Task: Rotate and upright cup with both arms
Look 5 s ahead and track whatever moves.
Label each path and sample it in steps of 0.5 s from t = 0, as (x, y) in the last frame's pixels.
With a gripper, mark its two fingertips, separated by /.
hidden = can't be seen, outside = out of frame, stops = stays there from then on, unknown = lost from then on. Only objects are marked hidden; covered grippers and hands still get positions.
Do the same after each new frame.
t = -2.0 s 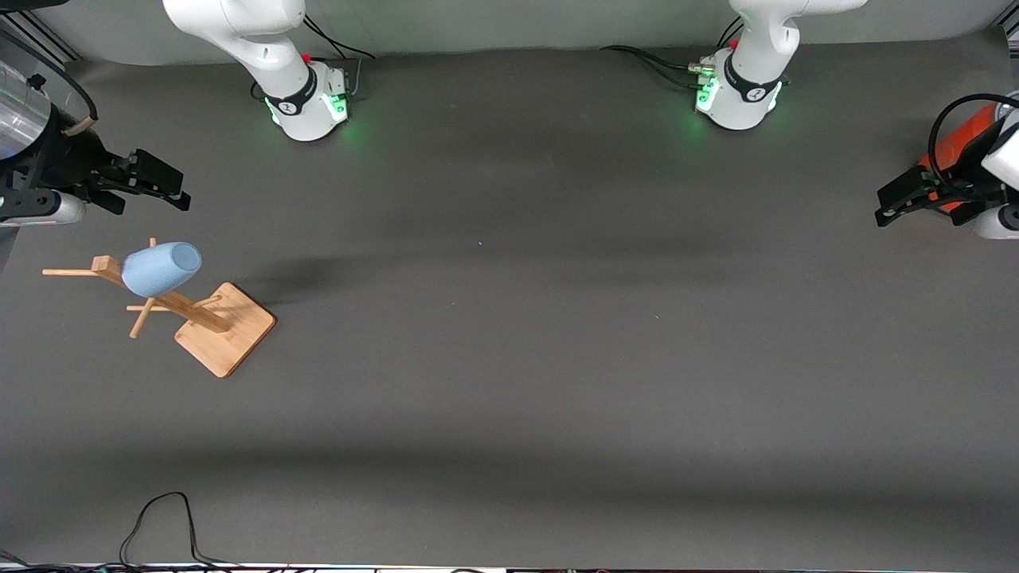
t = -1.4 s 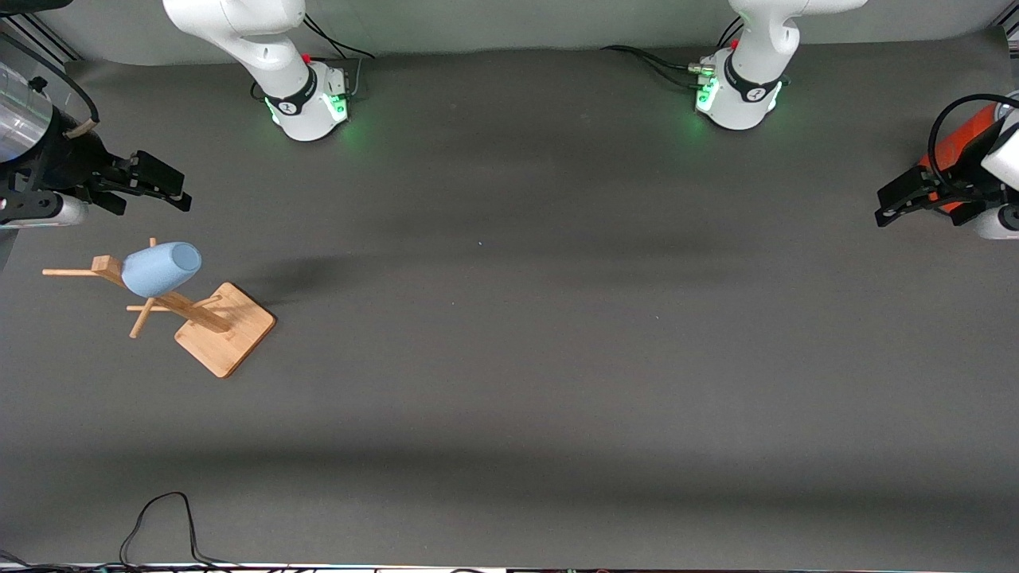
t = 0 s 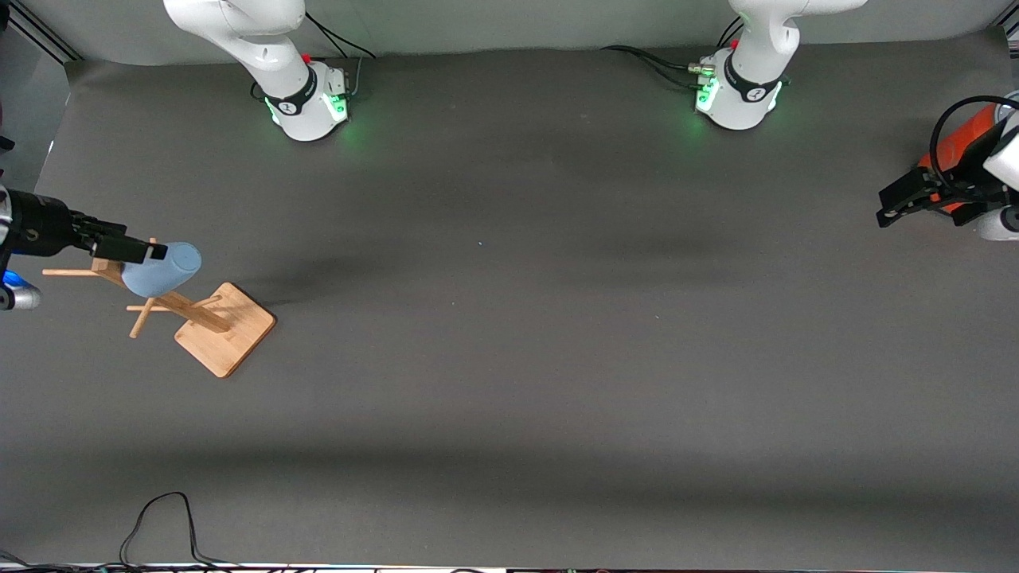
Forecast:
light blue cup: (162, 269) (162, 269) (163, 272) (164, 274) (162, 279) (159, 283) (167, 283) (188, 283) (212, 282) (299, 314) (309, 303)
robot's right gripper: (126, 232)/(164, 251) (153, 242)/(184, 271) (164, 248)/(189, 284) (169, 251)/(192, 289) (180, 257)/(199, 289) (181, 259)/(197, 289) (189, 259)/(204, 290) (208, 257)/(224, 290) (231, 255)/(248, 288) (243, 253)/(259, 287) (258, 252)/(276, 285)

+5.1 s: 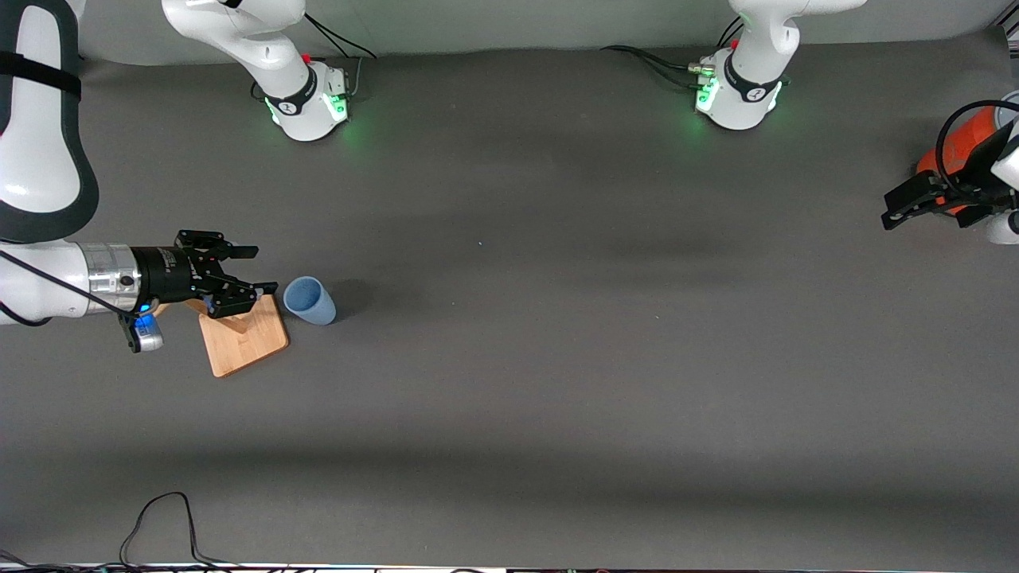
light blue cup: (310, 301) (309, 302) (310, 302) (312, 302) (314, 303) (316, 304) (318, 305) (322, 307) (327, 310) (390, 303) (480, 293)
robot's right gripper: (258, 253)/(276, 286) (261, 251)/(283, 289) (270, 270)/(299, 304) (284, 292)/(324, 310) (318, 295)/(363, 301) (311, 296)/(356, 297) (314, 297)/(354, 297) (316, 300)/(336, 299) (323, 302)/(325, 302) (413, 288)/(415, 288) (497, 284)/(499, 285)

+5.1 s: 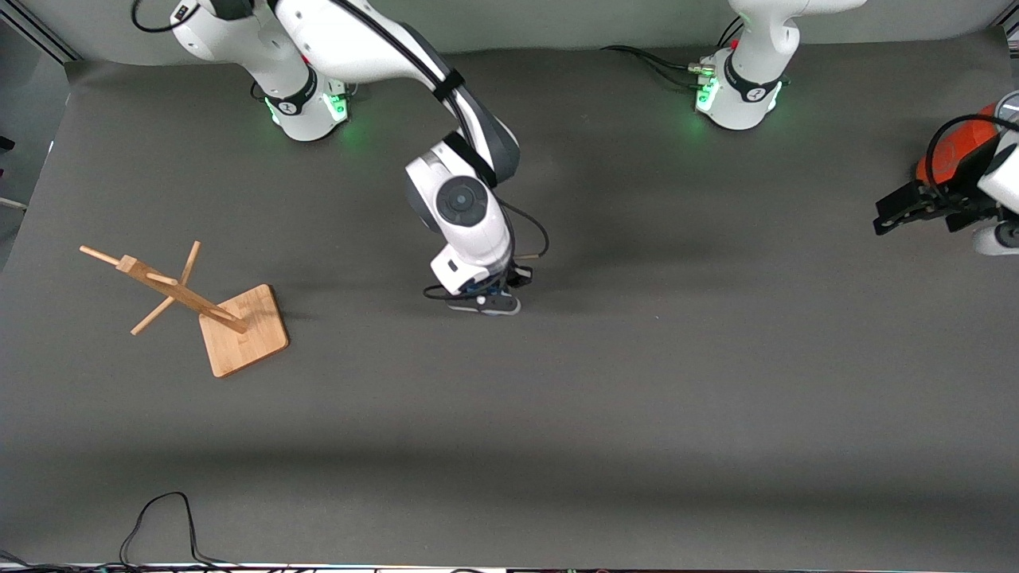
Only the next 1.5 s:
robot's left gripper: (882, 228)/(950, 224) (859, 241)/(924, 238) stops
robot's right gripper: (502, 289)/(504, 289) (494, 310)/(498, 310) (467, 313)/(505, 320) (421, 324)/(467, 338)

